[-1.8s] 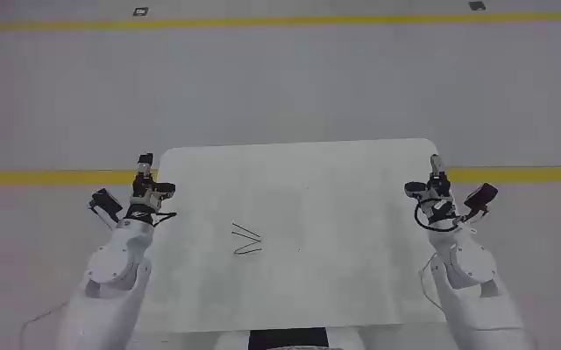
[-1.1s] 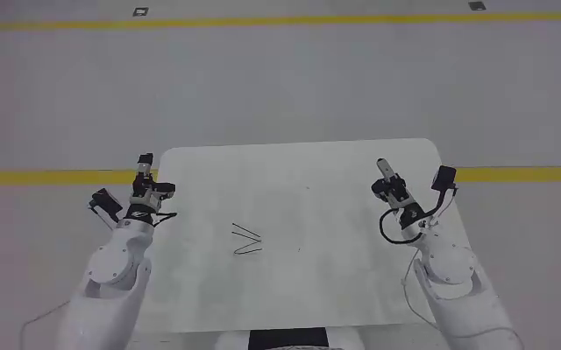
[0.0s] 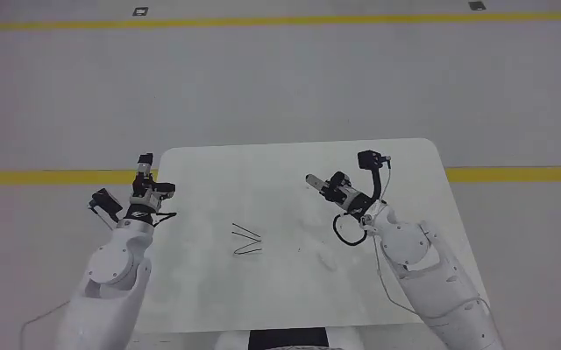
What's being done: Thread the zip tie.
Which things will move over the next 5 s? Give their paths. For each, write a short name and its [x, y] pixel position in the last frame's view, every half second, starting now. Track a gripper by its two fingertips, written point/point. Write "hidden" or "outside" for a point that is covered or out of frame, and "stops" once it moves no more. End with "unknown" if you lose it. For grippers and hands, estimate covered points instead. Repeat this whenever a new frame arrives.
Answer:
robot's right gripper: [306, 177]/[333, 179] [274, 188]/[309, 177] [249, 207]/[285, 189] [233, 225]/[267, 195] [226, 254]/[252, 215] [227, 265]/[252, 220] [231, 269]/[250, 221] [234, 279]/[249, 229] [232, 276]/[249, 228] [229, 275]/[247, 227] [234, 264]/[246, 229]

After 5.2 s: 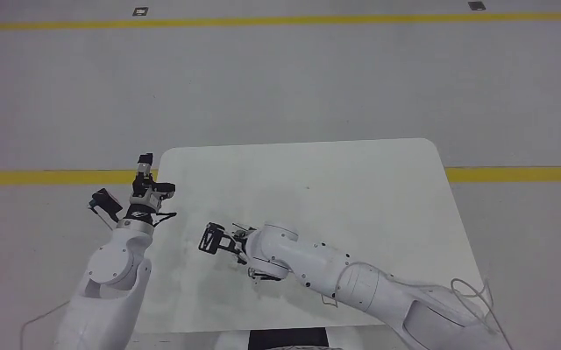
black zip tie: [246, 236] [246, 236] [246, 236] [246, 236] [246, 236] [246, 236] hidden hidden hidden [223, 213] [222, 210]
robot's left gripper: [167, 186]/[147, 156] [167, 186]/[147, 156] [167, 186]/[147, 156] [167, 186]/[147, 156] [167, 186]/[147, 156] [167, 186]/[147, 156] [167, 186]/[147, 156] [167, 186]/[147, 156] [167, 186]/[147, 156] [167, 186]/[147, 156] [179, 192]/[156, 160]
robot's right gripper: [237, 254]/[243, 237] [240, 245]/[242, 240] [240, 244]/[243, 236] [239, 242]/[244, 229] [239, 242]/[243, 233] [242, 235]/[242, 234] [242, 231]/[242, 230] [237, 231]/[237, 230] [231, 222]/[232, 222] [219, 207]/[219, 207] [219, 203]/[220, 203]

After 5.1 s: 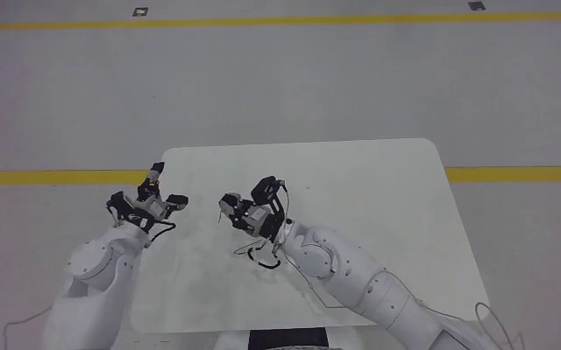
black zip tie: [222, 209] [226, 205] [224, 202] [222, 201] [216, 203] [212, 204] [209, 206] [206, 206] [207, 206] [208, 205] [215, 213]
robot's left gripper: [184, 199]/[159, 164] [187, 205]/[157, 166] [200, 229]/[166, 185] [208, 238]/[172, 191] [211, 236]/[174, 187] [216, 232]/[178, 185] [213, 221]/[181, 184] [209, 209]/[199, 198] [211, 212]/[204, 203] [203, 206]/[203, 206] [206, 217]/[206, 217]
robot's right gripper: [219, 202]/[219, 202] [225, 197]/[225, 197] [223, 188]/[224, 188] [226, 185]/[226, 185] [219, 185]/[219, 185] [216, 190]/[216, 190] [211, 193]/[211, 193] [208, 197]/[209, 196] [208, 197]/[208, 197] [208, 197]/[219, 190] [225, 200]/[238, 197]

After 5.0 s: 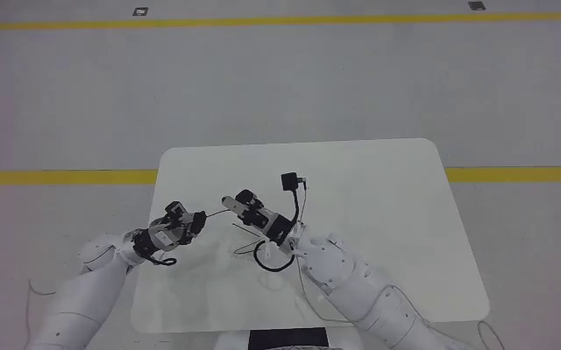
black zip tie: [215, 213] [212, 213] [216, 216] [219, 222] [217, 225] [218, 227] stops
robot's left gripper: [206, 217]/[206, 217] [204, 216]/[204, 216] [209, 219]/[209, 218] [205, 221]/[204, 221] [206, 223]/[206, 223] [206, 228]/[206, 228] [207, 229]/[207, 228] [207, 229]/[207, 228] [207, 229]/[207, 228] [207, 229]/[207, 228] [213, 238]/[204, 224]
robot's right gripper: [225, 200]/[238, 197] [227, 202]/[238, 207] [230, 207]/[235, 228] [236, 205]/[238, 236] [232, 211]/[233, 248] [235, 222]/[238, 248] [232, 217]/[238, 241] [227, 220]/[229, 230] [227, 225]/[228, 229] [228, 228]/[228, 228] [232, 226]/[232, 226]

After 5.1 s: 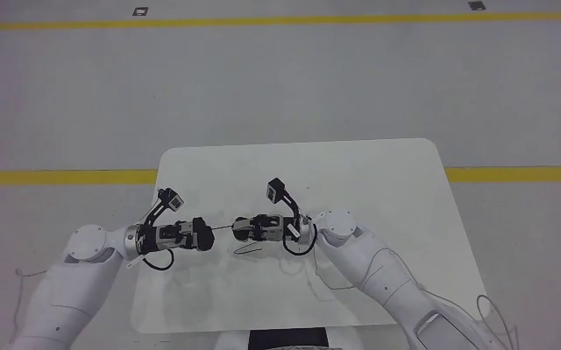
black zip tie: [222, 227] [216, 231] [216, 230] [216, 230] [216, 231] [215, 231] [214, 230] [212, 230] [208, 227] [203, 225] [201, 223]
robot's left gripper: [213, 239]/[202, 223] [218, 242]/[209, 226] [222, 238]/[219, 231] [222, 235]/[222, 234] [222, 234]/[221, 231] [221, 233]/[220, 231] [221, 232]/[220, 230] [219, 230]/[219, 230] [217, 228]/[217, 228] [214, 218]/[214, 218] [213, 216]/[213, 216]
robot's right gripper: [232, 226]/[232, 227] [226, 230]/[226, 230] [226, 229]/[226, 230] [225, 230]/[225, 231] [223, 233]/[223, 233] [221, 235]/[221, 235] [220, 237]/[220, 237] [221, 235]/[221, 235] [237, 215]/[238, 237] [218, 234]/[225, 254] [202, 252]/[206, 257]

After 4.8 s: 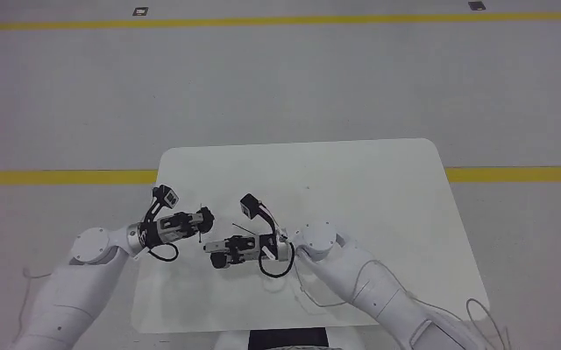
black zip tie: [201, 223] [201, 224] [202, 224] [203, 224] [203, 225] [205, 229] [211, 240] [216, 250] [218, 255] stops
robot's left gripper: [213, 216]/[212, 216] [213, 216]/[213, 216] [214, 217]/[214, 217] [215, 219]/[215, 218] [216, 220]/[216, 219] [207, 219]/[207, 219] [208, 229]/[199, 217] [210, 235]/[191, 212] [220, 248]/[204, 222] [221, 251]/[206, 227] [223, 251]/[210, 229]
robot's right gripper: [205, 246]/[213, 258] [198, 251]/[203, 257] [196, 250]/[199, 253] [196, 246]/[199, 249] [198, 247]/[198, 247] [208, 251]/[208, 251] [215, 263]/[215, 263] [218, 268]/[218, 268] [223, 274]/[223, 274] [223, 276]/[223, 276] [226, 276]/[226, 277]

